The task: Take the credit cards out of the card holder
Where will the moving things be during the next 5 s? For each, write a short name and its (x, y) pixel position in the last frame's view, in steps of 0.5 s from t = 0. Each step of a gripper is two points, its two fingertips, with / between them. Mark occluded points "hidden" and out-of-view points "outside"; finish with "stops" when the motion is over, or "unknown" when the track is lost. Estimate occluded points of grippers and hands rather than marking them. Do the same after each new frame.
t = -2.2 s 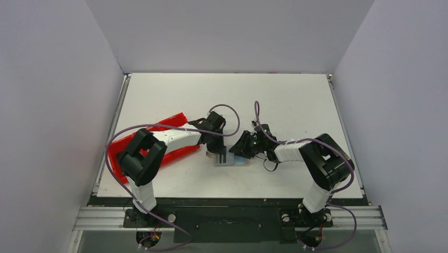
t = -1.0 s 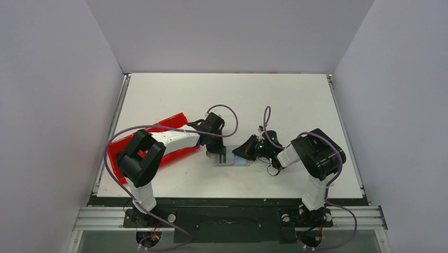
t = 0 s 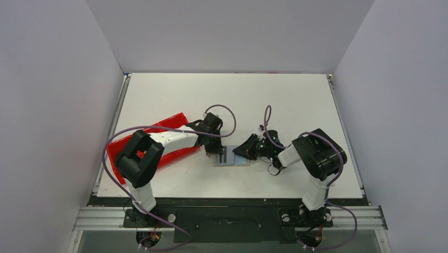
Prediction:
silver card with black stripe: (229, 155) (229, 155) (229, 155) (231, 155) (233, 154) (235, 154) (237, 154) (238, 154) (237, 153) stops
robot's right gripper: (234, 150)/(235, 151) (234, 149)/(235, 151) (233, 151)/(233, 151) (236, 150)/(236, 151) (237, 150)/(238, 151) (240, 151)/(241, 151) (244, 150)/(244, 151) (245, 150)/(246, 151) (243, 150)/(244, 151) (242, 151)/(244, 152) (240, 147)/(243, 149)

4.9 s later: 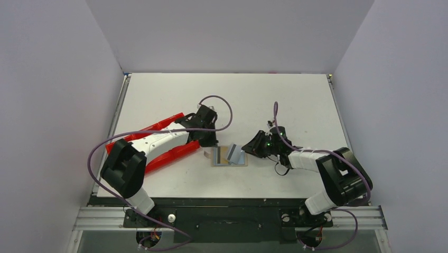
silver card with black stripe: (234, 154) (234, 155) (234, 155) (235, 155) (237, 155) (239, 156) (240, 156) (240, 156) (240, 156) (243, 154) (247, 155)
robot's left gripper: (216, 146)/(217, 146) (226, 150)/(227, 150) stops
robot's right gripper: (242, 148)/(245, 150) (237, 149)/(240, 151) (237, 152)/(241, 155) (236, 154)/(237, 154) (239, 154)/(240, 154) (242, 155)/(243, 156) (244, 155)/(245, 156) (242, 157)/(245, 159) (242, 157)/(243, 158) (245, 155)/(246, 156) (251, 157)/(254, 159)

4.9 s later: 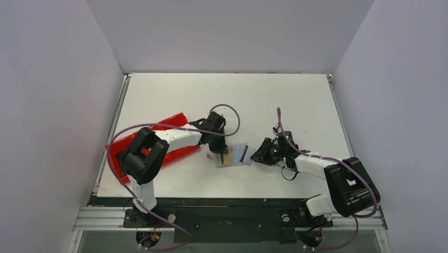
silver card with black stripe: (247, 155) (247, 155) (248, 154) (255, 154) (257, 154) (259, 154) (262, 153) (264, 151) (258, 147) (253, 143) (238, 133)
robot's left gripper: (226, 152)/(227, 152) (226, 152)/(227, 152) (226, 152)/(227, 152) (226, 152)/(227, 152) (226, 154)/(226, 154) (230, 156)/(231, 156) (238, 154)/(239, 154) (244, 158)/(244, 158) (241, 149)/(242, 149) (232, 145)/(234, 145) (225, 134)/(229, 132)
robot's right gripper: (251, 157)/(254, 159) (251, 156)/(254, 158) (253, 151)/(254, 152) (259, 151)/(260, 151) (261, 150)/(262, 150) (261, 151)/(262, 152) (262, 151)/(263, 152) (266, 148)/(267, 149) (262, 142)/(263, 143) (255, 141)/(256, 141) (241, 130)/(241, 130)

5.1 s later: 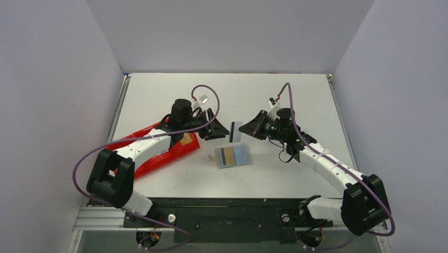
silver card with black stripe: (236, 131) (231, 127) (211, 127) (188, 128) (156, 141) (159, 149) stops
robot's left gripper: (225, 135)/(229, 132) (229, 132)/(231, 130) (228, 132)/(229, 131) (187, 132)/(188, 132) (150, 146)/(151, 146) (149, 151)/(154, 149) (151, 147)/(160, 143) (162, 138)/(173, 134) (179, 133)/(191, 131) stops
robot's right gripper: (239, 128)/(240, 129) (234, 124)/(235, 124) (231, 124)/(237, 128) (242, 127)/(253, 131) (246, 130)/(257, 133) (246, 130)/(258, 133) (247, 131)/(259, 135) (250, 132)/(262, 135) (239, 133)/(252, 136) (228, 142)/(241, 142) (223, 149)/(235, 148)

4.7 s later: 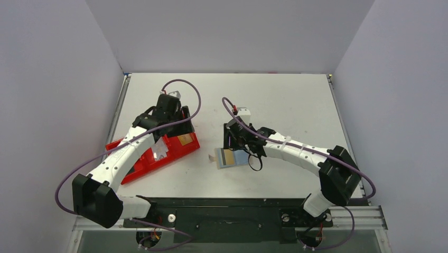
gold card with black stripe: (227, 156) (227, 156) (227, 156) (228, 156) (229, 156) (230, 156) (230, 155) (231, 155) (234, 154) (238, 153) (240, 152)
robot's left gripper: (182, 132)/(193, 130) (183, 133)/(194, 130) (204, 145)/(212, 143) (218, 152)/(219, 152) (221, 157)/(222, 157) stops
robot's right gripper: (225, 144)/(238, 143) (223, 152)/(234, 151) (228, 153)/(236, 153) (228, 152)/(234, 153) (229, 153)/(235, 154) (230, 153)/(234, 154) (233, 153)/(234, 154) (234, 152)/(234, 152) (237, 151)/(238, 152) (242, 150)/(243, 150) (244, 148)/(245, 148)

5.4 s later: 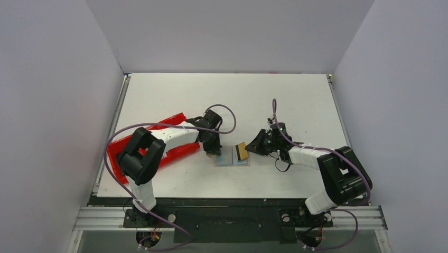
gold card with black stripe: (242, 151) (240, 148) (236, 139) (231, 129) (217, 130) (203, 130) (190, 130) (186, 134) (182, 138) stops
robot's left gripper: (219, 153)/(221, 153) (220, 139)/(226, 137) (222, 137)/(227, 133) (225, 134)/(229, 129) (229, 130)/(229, 129) (225, 131)/(225, 130) (188, 130)/(189, 129) (173, 139)/(174, 139) (173, 139)/(179, 137) (175, 132)/(184, 128) (178, 129)/(188, 124)
robot's right gripper: (246, 147)/(246, 148) (244, 145)/(245, 145) (239, 133)/(240, 134) (237, 126)/(237, 127) (234, 128)/(235, 129) (231, 124)/(238, 131) (235, 130)/(245, 136) (235, 132)/(245, 137) (236, 134)/(246, 138) (237, 136)/(248, 140) (229, 142)/(242, 144)

